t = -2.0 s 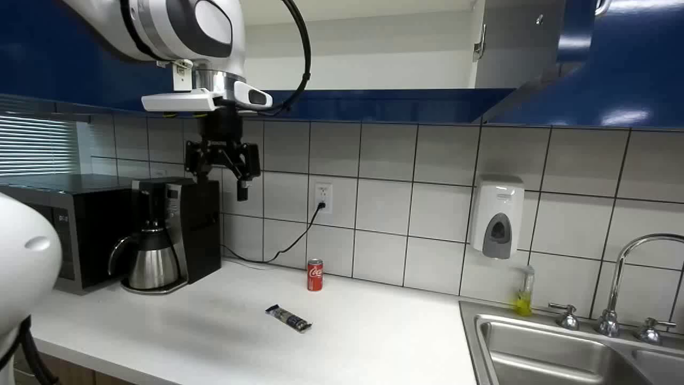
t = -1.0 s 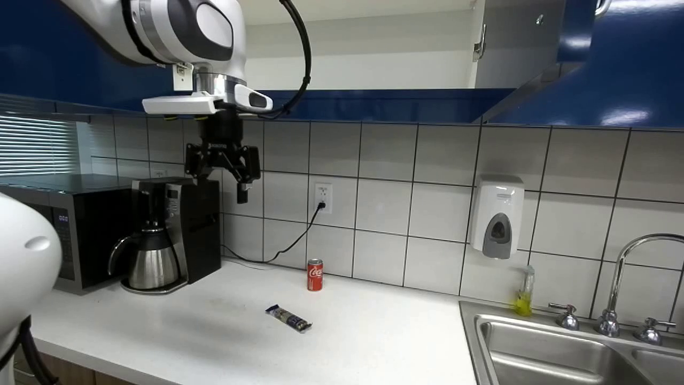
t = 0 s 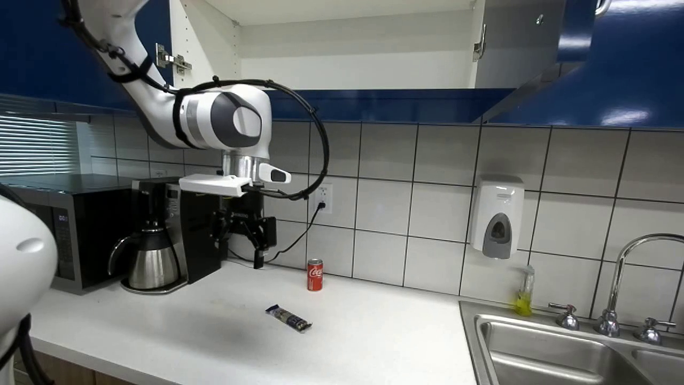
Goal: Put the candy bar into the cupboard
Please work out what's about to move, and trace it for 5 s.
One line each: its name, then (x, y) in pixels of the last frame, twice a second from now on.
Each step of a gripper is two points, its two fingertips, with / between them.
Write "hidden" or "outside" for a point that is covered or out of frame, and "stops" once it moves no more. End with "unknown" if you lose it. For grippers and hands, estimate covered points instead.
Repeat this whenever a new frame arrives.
gripper: (259, 267)/(224, 260) (272, 288)/(240, 281) (291, 292)/(261, 286) (300, 296)/(272, 291) (303, 302)/(275, 298) (300, 310)/(271, 308) (301, 309)/(272, 308) (299, 309)/(268, 309) (305, 307)/(275, 312) (302, 307)/(272, 313) (296, 307)/(267, 314)

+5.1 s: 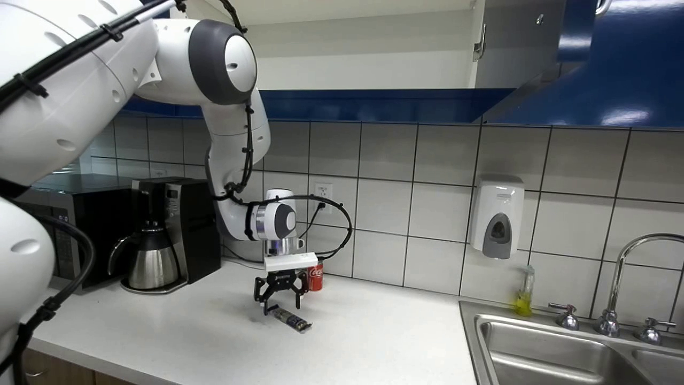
dark wrapped candy bar: (289, 318) (289, 318) (289, 318) (289, 318) (289, 318) (289, 318) (292, 318) (293, 317) (290, 306) (288, 294) (283, 294)
gripper: (297, 308)/(268, 314) (297, 310)/(269, 317) (298, 311)/(271, 318) (299, 312)/(272, 319) (300, 312)/(273, 320) (296, 317)/(283, 321) (295, 317)/(285, 320) (297, 315)/(286, 318) (296, 306)/(285, 308) (296, 292)/(285, 292) (292, 294)/(281, 293)

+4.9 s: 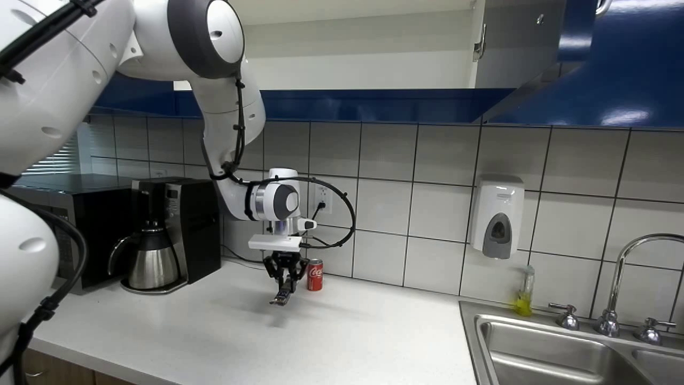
dark wrapped candy bar: (284, 291) (277, 302) (263, 312) (249, 312) (242, 289) (229, 256) (223, 208) (223, 161) (223, 114) (224, 73) (232, 62)
gripper: (293, 291)/(282, 291) (288, 301)/(277, 300) (274, 311)/(262, 310) (259, 316)/(245, 315) (254, 291)/(239, 290) (243, 260)/(228, 259) (238, 209)/(222, 209) (239, 156)/(223, 157) (239, 107)/(223, 108) (237, 74)/(222, 76) (245, 64)/(231, 65)

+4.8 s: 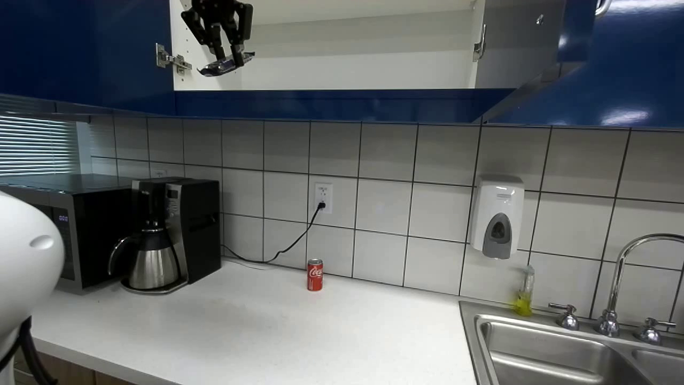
dark wrapped candy bar: (228, 64) (239, 59) (249, 59) (258, 62) (266, 66) (270, 72) (276, 77) (280, 80) (278, 89) stops
gripper: (241, 66)/(227, 68) (251, 61)/(237, 62) (259, 60)/(247, 61) (268, 63)/(257, 64) (274, 68)/(263, 68) (279, 73)/(268, 73) (284, 78)/(274, 79) (289, 79)/(279, 80) (299, 77)/(276, 79) stops

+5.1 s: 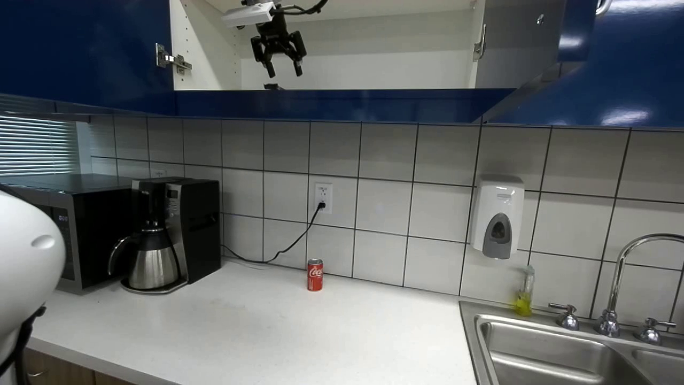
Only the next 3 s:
gripper: (300, 75)/(274, 77) (294, 68)/(267, 71) (285, 62)/(256, 65) (272, 75)/(240, 78) (259, 116)/(225, 118) (247, 158)/(211, 159) (245, 166)/(208, 167)

